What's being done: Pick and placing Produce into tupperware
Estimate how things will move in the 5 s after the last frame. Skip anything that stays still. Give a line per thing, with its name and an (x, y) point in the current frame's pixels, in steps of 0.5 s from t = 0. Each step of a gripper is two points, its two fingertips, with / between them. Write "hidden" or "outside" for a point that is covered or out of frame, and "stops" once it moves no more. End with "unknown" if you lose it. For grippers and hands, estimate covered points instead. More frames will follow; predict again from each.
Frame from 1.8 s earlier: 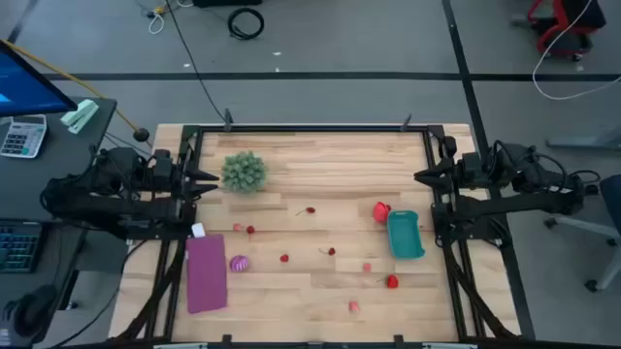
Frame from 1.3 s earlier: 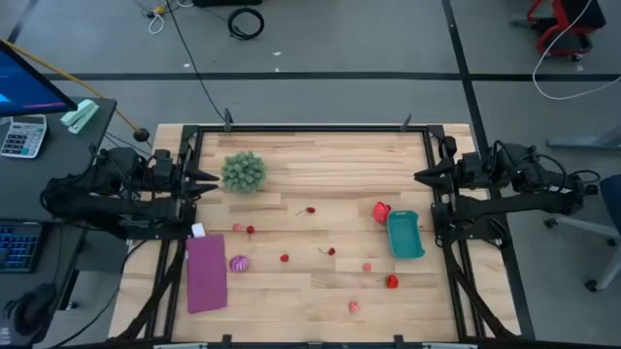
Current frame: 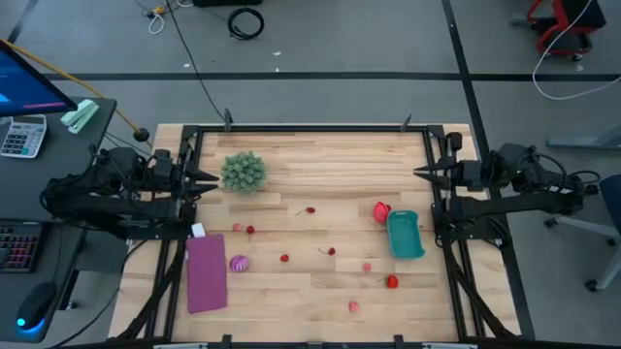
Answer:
robot's left gripper: (220, 179)/(219, 186) (220, 177)/(219, 184) (229, 161)/(229, 167) (223, 153)/(226, 164) (236, 158)/(239, 170) stops
robot's right gripper: (412, 173)/(412, 169) (410, 171)/(410, 168) (388, 181)/(388, 177) (370, 189)/(370, 186) (356, 194)/(356, 191) (358, 170)/(361, 166) (328, 196)/(327, 183) (305, 218)/(302, 204) (301, 215)/(300, 201) (304, 218)/(303, 204) (307, 218)/(307, 206)

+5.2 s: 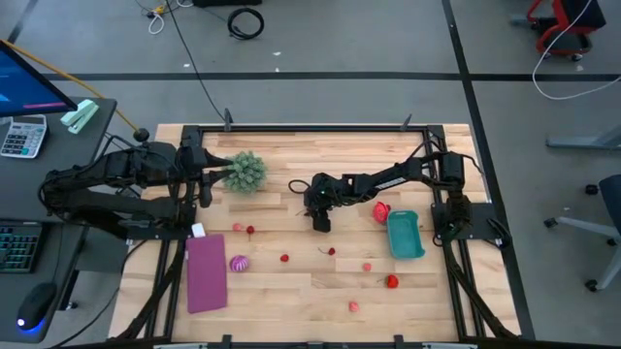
robot's right gripper: (306, 215)/(306, 206) (306, 210)/(306, 209) (346, 205)/(347, 204) (391, 224)/(393, 223) (405, 233)/(406, 232) (403, 237)/(406, 234) (406, 236)/(414, 227) (408, 237)/(416, 227) (363, 269)/(365, 257) (368, 285)/(369, 272) (376, 286)/(378, 273)

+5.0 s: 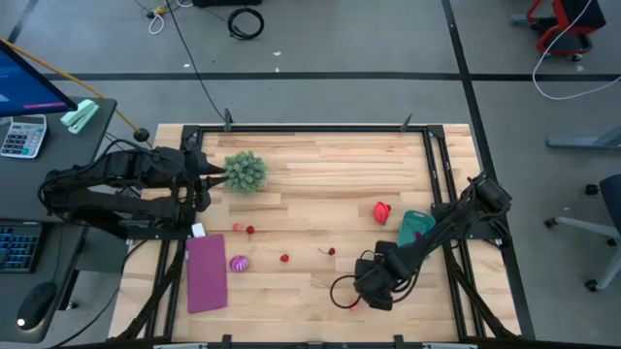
robot's left gripper: (227, 171)/(229, 178) (227, 171)/(229, 178) (227, 171)/(229, 178) (227, 171)/(229, 178) (227, 171)/(229, 178) (227, 171)/(229, 178) (228, 171)/(230, 177) (237, 175)/(239, 182) (251, 221)/(252, 227) (250, 238)/(253, 244) (251, 240)/(255, 246)
robot's right gripper: (376, 286)/(378, 273) (379, 283)/(380, 274) (373, 270)/(373, 270) (387, 226)/(387, 226) (404, 214)/(404, 214) (405, 217)/(405, 217) (400, 215)/(406, 212) (379, 207)/(385, 201) (367, 185)/(373, 179) (367, 179)/(374, 173) (364, 188)/(371, 182)

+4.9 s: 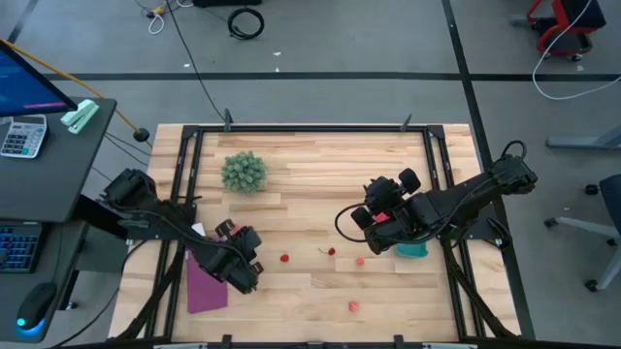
dark red cherry: hidden hidden (256, 230) (297, 232) (366, 235) (406, 235) hidden hidden hidden hidden (399, 244)
robot's left gripper: (251, 240)/(255, 245) (250, 239)/(254, 244) (251, 238)/(251, 238) (289, 241)/(289, 241) (357, 238)/(357, 238) (396, 239)/(396, 239) (403, 241)/(403, 241) (401, 235)/(401, 241) (386, 220)/(386, 228) (326, 176)/(326, 183) (271, 135)/(274, 142)
robot's right gripper: (365, 185)/(371, 180) (364, 190)/(371, 185) (364, 190)/(371, 185) (370, 215)/(375, 208) (392, 241)/(397, 233) (392, 229)/(397, 222) (390, 222)/(395, 214) (389, 223)/(394, 215) (387, 231)/(392, 223) (377, 241)/(382, 234) (346, 268)/(348, 260)

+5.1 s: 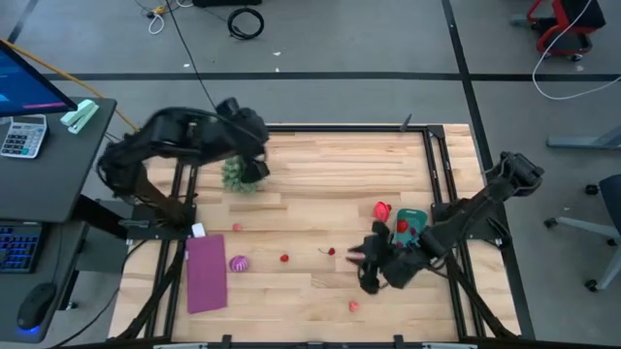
robot's left gripper: (264, 131)/(268, 138) (255, 127)/(258, 133) (252, 129)/(255, 134) stops
robot's right gripper: (345, 258)/(347, 250) (332, 257)/(333, 250) (323, 258)/(325, 249) (330, 258)/(333, 242) (332, 256)/(335, 247) (333, 249)/(334, 246) (395, 227)/(397, 224) (404, 237)/(409, 231) (397, 246)/(404, 238) (360, 269)/(362, 258) (358, 268)/(362, 255)

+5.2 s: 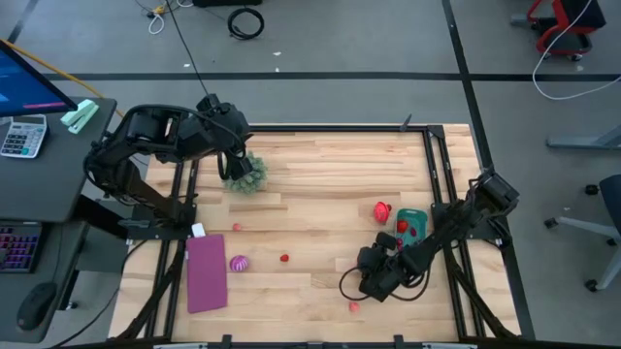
robot's left gripper: (251, 130)/(253, 135) (251, 130)/(253, 134) (251, 130)/(253, 135) (251, 130)/(253, 135) (251, 130)/(253, 135) (251, 131)/(253, 135) (251, 131)/(253, 135) (250, 130)/(253, 135) (250, 133)/(254, 140) (255, 194)/(258, 200) (229, 219)/(233, 224)
robot's right gripper: (358, 268)/(363, 254) (357, 265)/(360, 256) (356, 265)/(359, 258) (352, 265)/(358, 254) (354, 264)/(358, 257) (357, 259)/(359, 255) (396, 232)/(399, 229) (407, 243)/(412, 240) (401, 246)/(410, 238) (384, 210)/(393, 202) (382, 208)/(390, 200)

